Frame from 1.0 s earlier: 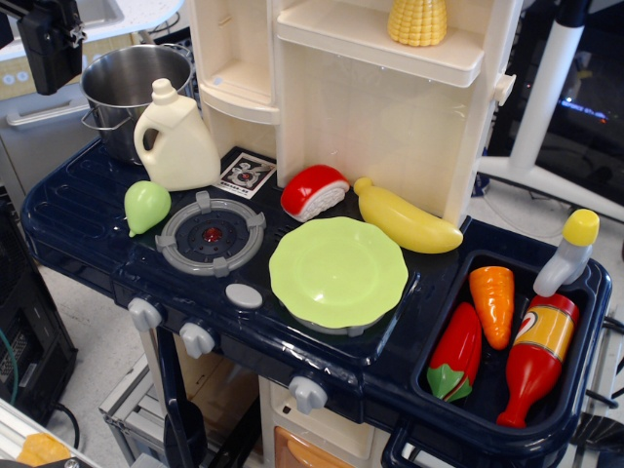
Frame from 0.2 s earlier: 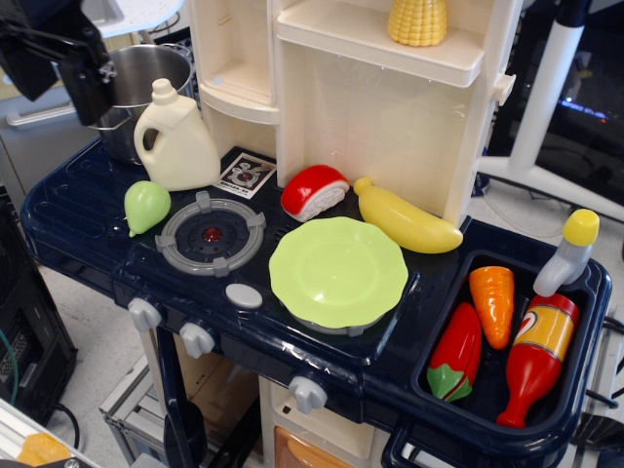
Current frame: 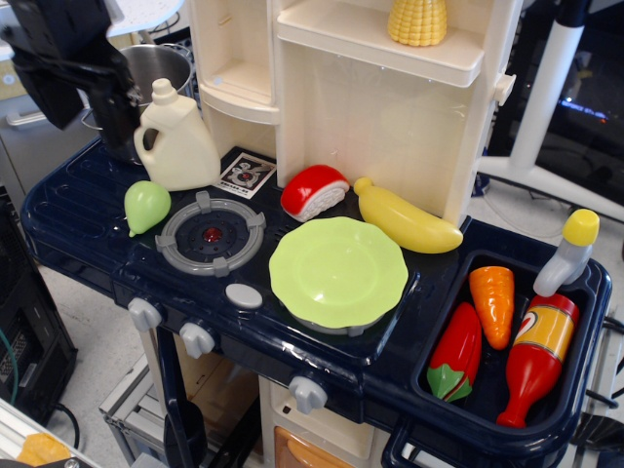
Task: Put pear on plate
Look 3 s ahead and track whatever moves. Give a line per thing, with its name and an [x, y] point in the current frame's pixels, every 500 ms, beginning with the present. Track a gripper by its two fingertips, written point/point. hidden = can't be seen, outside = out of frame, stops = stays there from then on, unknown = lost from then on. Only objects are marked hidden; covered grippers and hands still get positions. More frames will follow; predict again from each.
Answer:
green toy pear: [147, 206] [147, 206] [147, 206] [151, 207] [232, 198] [298, 223] [302, 255]
black robot gripper: [61, 127]/[117, 144] [91, 150]/[145, 164] [109, 190]/[162, 205] [129, 218]/[175, 230] [211, 214]/[261, 229] [272, 234]/[323, 257] [277, 260]/[329, 283]

